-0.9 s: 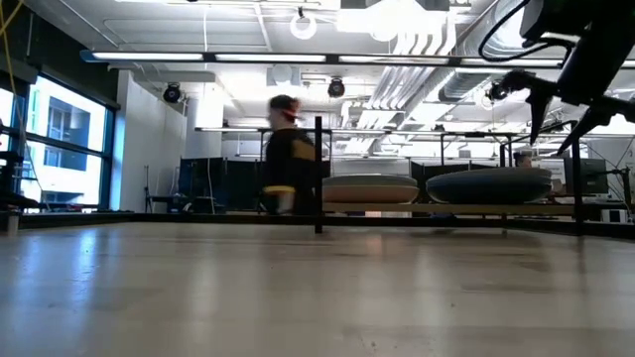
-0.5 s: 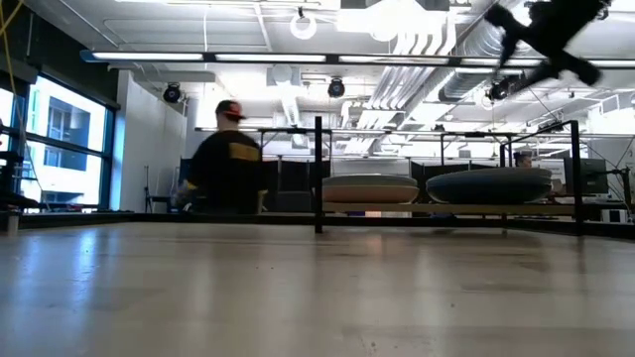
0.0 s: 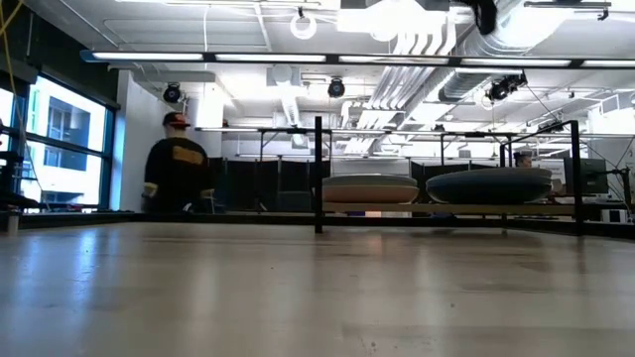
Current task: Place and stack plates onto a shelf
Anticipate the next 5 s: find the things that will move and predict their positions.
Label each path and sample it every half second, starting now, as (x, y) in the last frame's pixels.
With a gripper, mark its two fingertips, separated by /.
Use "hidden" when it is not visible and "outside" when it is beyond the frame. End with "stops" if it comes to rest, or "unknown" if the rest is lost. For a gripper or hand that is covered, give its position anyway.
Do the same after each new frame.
robot's left gripper: outside outside outside outside outside outside (182, 22)/(182, 22) (176, 35)/(176, 35) (164, 30)/(164, 30) (156, 76)/(156, 76) (156, 80)/(156, 80)
robot's right gripper: outside/(424, 2) outside outside outside outside outside outside outside outside outside outside

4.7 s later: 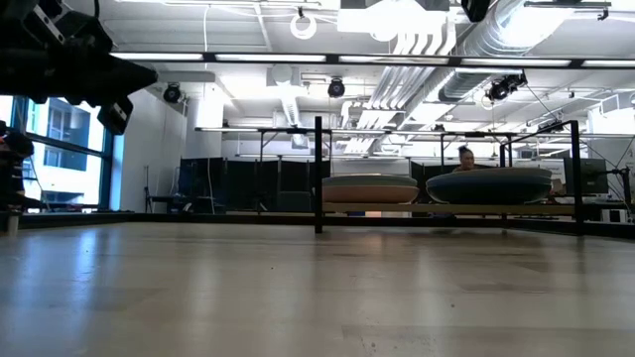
robot's right gripper: outside outside outside outside outside outside outside (518, 48)/(518, 48) (517, 78)/(517, 78) stops

